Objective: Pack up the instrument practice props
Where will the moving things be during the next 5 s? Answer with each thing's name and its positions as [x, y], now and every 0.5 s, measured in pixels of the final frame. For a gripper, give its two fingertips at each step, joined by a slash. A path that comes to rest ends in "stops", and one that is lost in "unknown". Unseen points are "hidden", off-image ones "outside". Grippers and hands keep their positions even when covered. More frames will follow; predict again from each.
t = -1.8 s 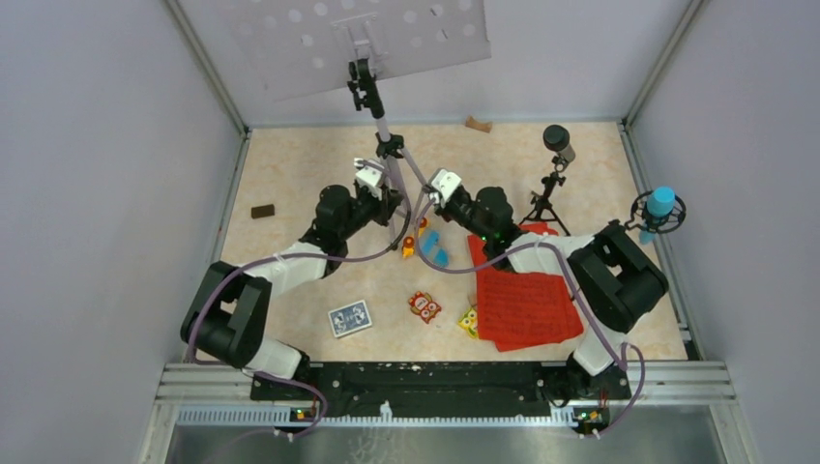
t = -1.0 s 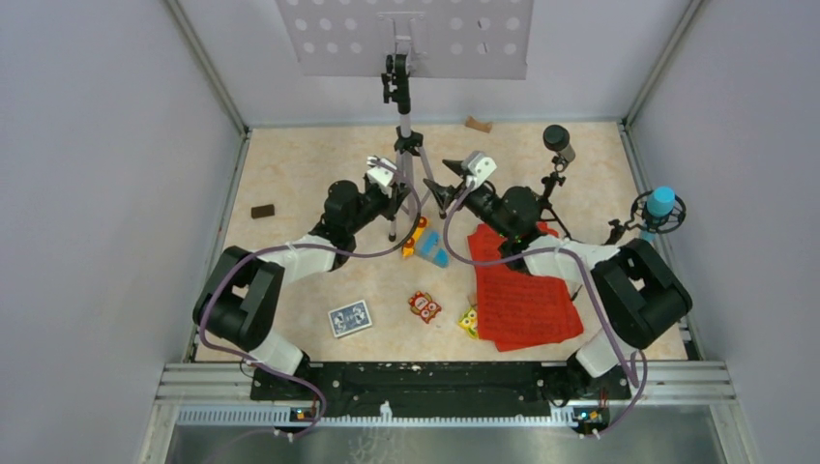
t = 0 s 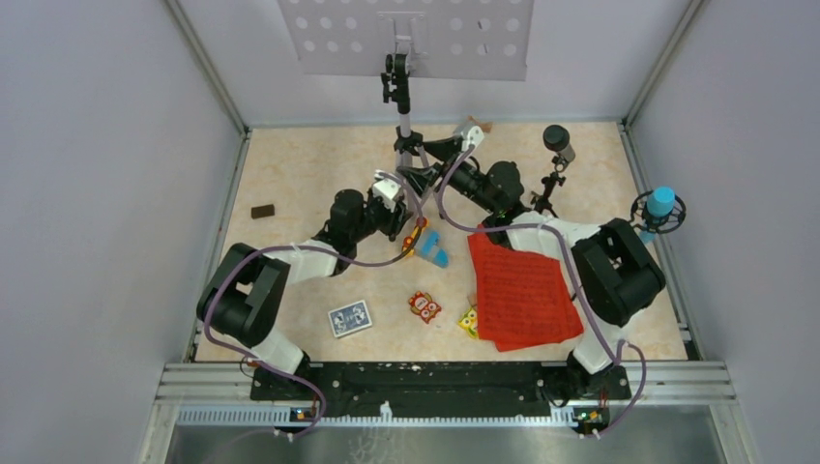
white perforated music stand: [405, 82] [405, 82] [415, 80] [395, 84] [405, 83] [423, 82] [407, 84] [370, 96] [309, 125] [294, 164] [305, 188]
robot's left gripper: [400, 202]/[413, 213] [401, 205]/[414, 215] [404, 212]/[417, 224] [398, 208]/[423, 229] [386, 200]/[415, 218] [405, 179]/[432, 198] [412, 187]/[425, 195] [374, 222]/[389, 225] [348, 261]/[363, 258] [356, 283]/[370, 278] [359, 291]/[372, 285]
robot's right gripper: [398, 167]/[418, 146] [393, 160]/[414, 140] [392, 165]/[413, 148] [388, 167]/[398, 156] [391, 165]/[401, 155] [398, 162]/[408, 153] [400, 160]/[410, 152] [351, 186]/[360, 178] [316, 222]/[324, 214] [321, 248]/[330, 241] [328, 256]/[339, 250]

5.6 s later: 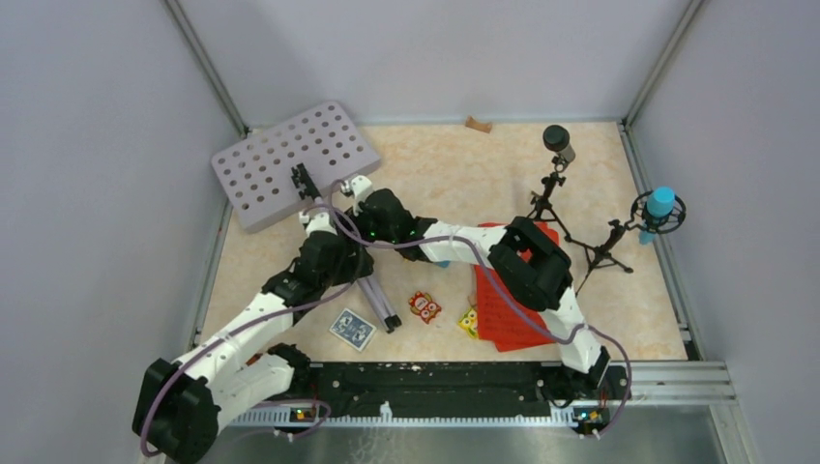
black microphone: [559, 142] [559, 142] [559, 142] [559, 142] [559, 142] [559, 142] [559, 142] [558, 142] [552, 141] [539, 138] [499, 149]
black tripod mic stand with clip: [547, 200] [547, 200] [547, 200] [547, 200] [547, 200] [547, 200] [547, 200] [548, 200] [550, 198] [533, 194] [497, 213]
robot's left gripper: [338, 267]/[371, 258] [324, 237]/[360, 233] [351, 206]/[385, 213] [437, 200]/[464, 217] [492, 187]/[517, 212] [529, 174]/[550, 196] [546, 173]/[569, 195] [554, 182]/[565, 192] [557, 183]/[567, 193] [543, 160]/[553, 172] [519, 161]/[526, 176]
robot's right gripper: [337, 239]/[356, 224] [383, 218]/[411, 207] [451, 228]/[484, 216] [541, 189]/[577, 186] [581, 169]/[618, 175] [580, 187]/[616, 190] [575, 192]/[610, 193] [572, 197]/[606, 197] [571, 202]/[604, 202] [567, 204]/[599, 204] [555, 207]/[590, 189]

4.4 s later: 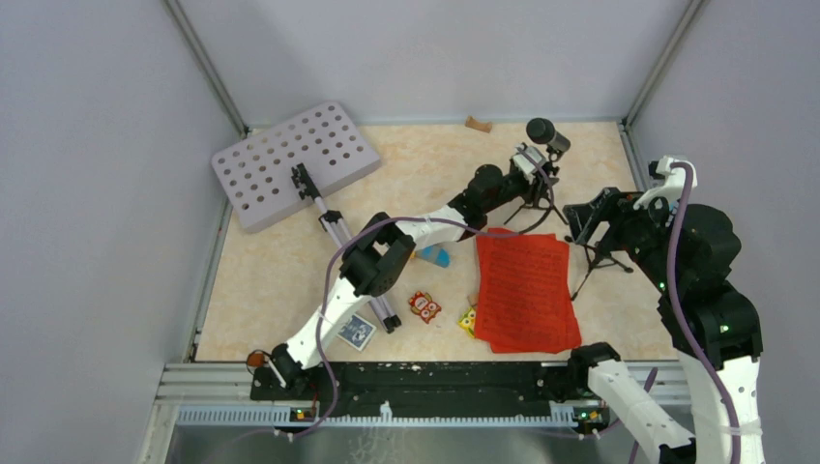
black microphone: [547, 136] [507, 147] [467, 158] [449, 167] [436, 177] [437, 180] [451, 183] [477, 161] [461, 162] [405, 194] [383, 245]
black tripod mic stand with clip: [541, 190] [504, 209] [468, 228] [449, 243] [435, 257] [431, 259] [435, 267] [433, 273] [400, 257] [343, 240] [316, 239]
robot's left gripper: [547, 167]/[557, 178] [524, 156]/[532, 170] [481, 199]/[488, 215] [459, 228]/[466, 242] [450, 236]/[457, 251] [444, 236]/[452, 250] [449, 246]/[456, 260] [444, 260]/[451, 273] [425, 240]/[435, 253] [337, 214]/[354, 223] [305, 213]/[324, 218]
robot's right gripper: [567, 204]/[599, 204] [561, 205]/[594, 192] [510, 196]/[533, 163] [446, 211]/[461, 176] [436, 198]/[447, 176] [435, 197]/[442, 184] [445, 204]/[453, 192] [456, 184]/[466, 172] [479, 147]/[491, 143] [397, 218]/[406, 215] [378, 266]/[387, 263]

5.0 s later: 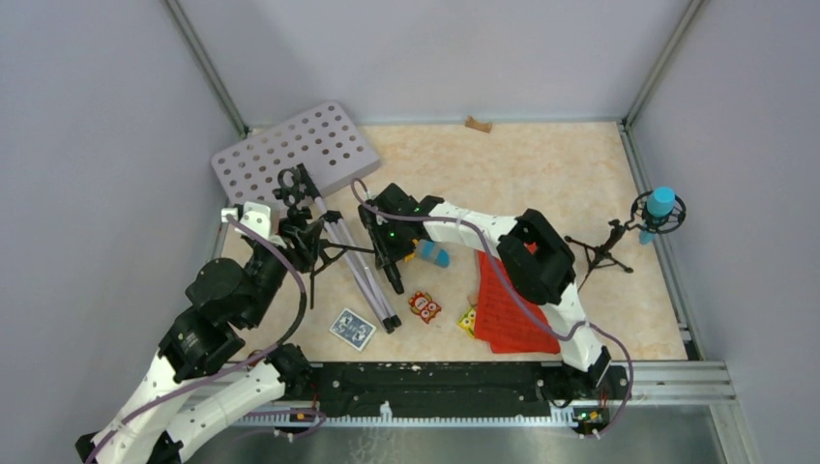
black tripod mic stand with clip: [314, 238] [314, 240] [316, 241] [353, 248] [392, 261] [409, 263] [409, 257] [415, 219] [398, 170] [396, 159] [396, 158]
robot's left gripper: [304, 213]/[323, 218] [305, 216]/[324, 221] [307, 218]/[326, 223] [346, 219]/[362, 229] [412, 243]/[421, 259] [419, 237]/[427, 254] [415, 232]/[425, 247] [367, 217]/[399, 246] [343, 231]/[378, 254] [341, 236]/[376, 258] [336, 236]/[372, 254]
robot's right gripper: [379, 267]/[387, 264] [378, 263]/[389, 260] [377, 249]/[389, 245] [410, 228]/[420, 217] [424, 235]/[430, 218] [414, 216]/[420, 212] [411, 209]/[412, 209] [422, 159]/[424, 161] [400, 119]/[403, 121] [391, 116]/[395, 117] [405, 133]/[422, 137]

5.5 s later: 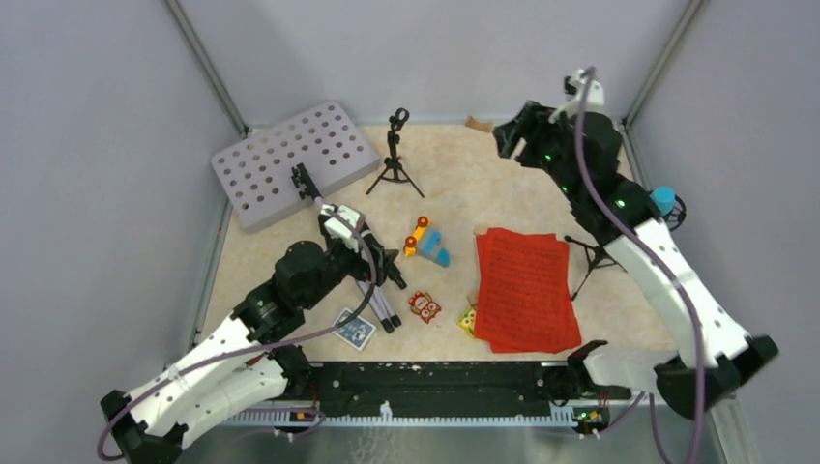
blue microphone: [657, 211] hidden [657, 211] [657, 211] [670, 217] [694, 234] hidden [562, 176] [518, 167] [497, 174] [483, 172]
black tripod stand with shock mount: [625, 237] [625, 237] [625, 237] [625, 237] [631, 243] [642, 251] [639, 230] [555, 211] [492, 204] [470, 213] [461, 213]
robot's left gripper: [364, 231]/[398, 251] [498, 233]/[519, 265] [582, 221]/[598, 254] [619, 235]/[628, 256] [621, 249]/[624, 255] [635, 254]/[637, 261] [643, 235]/[645, 243] [548, 219]/[552, 226] [481, 208]/[487, 215] [467, 217]/[473, 223] [455, 216]/[461, 222]
robot's right gripper: [497, 129]/[523, 133] [570, 182]/[598, 187] [569, 203]/[595, 206] [564, 214]/[590, 216] [571, 218]/[597, 220] [582, 213]/[607, 214] [587, 209]/[612, 210] [555, 210]/[578, 209] [490, 207]/[505, 211] [437, 210]/[452, 205] [453, 211]/[468, 207]

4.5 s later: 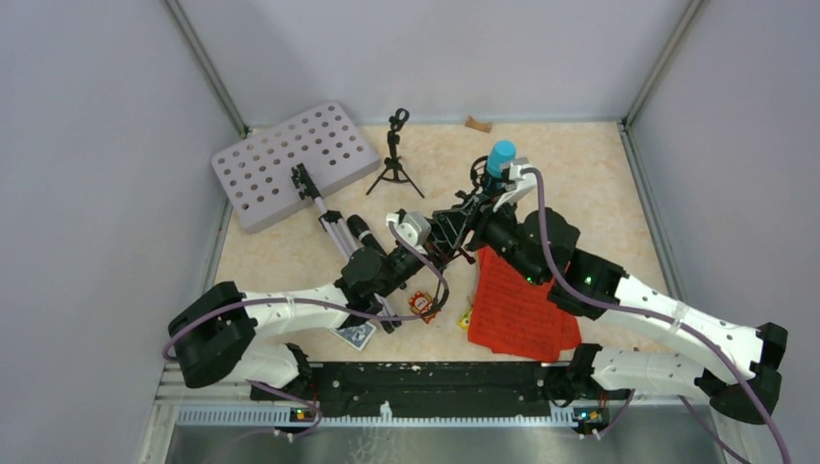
blue microphone: [496, 174] [482, 172] [486, 173] [479, 176] [474, 178] [466, 187] [458, 204] [469, 224] [472, 229] [478, 214] [514, 171]
black tripod stand with shock mount: [469, 214] [460, 213] [463, 214] [458, 221] [454, 228] [448, 236] [438, 246] [445, 260] [445, 263] [443, 264] [431, 258]
robot's left gripper: [467, 218]/[473, 224] [455, 216]/[461, 221] [458, 219]/[464, 224] [447, 217]/[467, 240] [454, 225]/[467, 239] [456, 237]/[462, 243] [446, 254]/[450, 262] [448, 272]/[451, 280] [448, 275]/[451, 284] [451, 277]/[453, 286] [434, 267]/[438, 275]
robot's right gripper: [437, 210]/[452, 206] [454, 211]/[469, 208] [440, 206]/[458, 204] [440, 205]/[444, 204] [437, 219]/[441, 217] [441, 228]/[452, 220] [492, 231]/[509, 212] [460, 223]/[484, 194] [460, 217]/[470, 204] [466, 203]/[480, 186] [518, 144]/[536, 131]

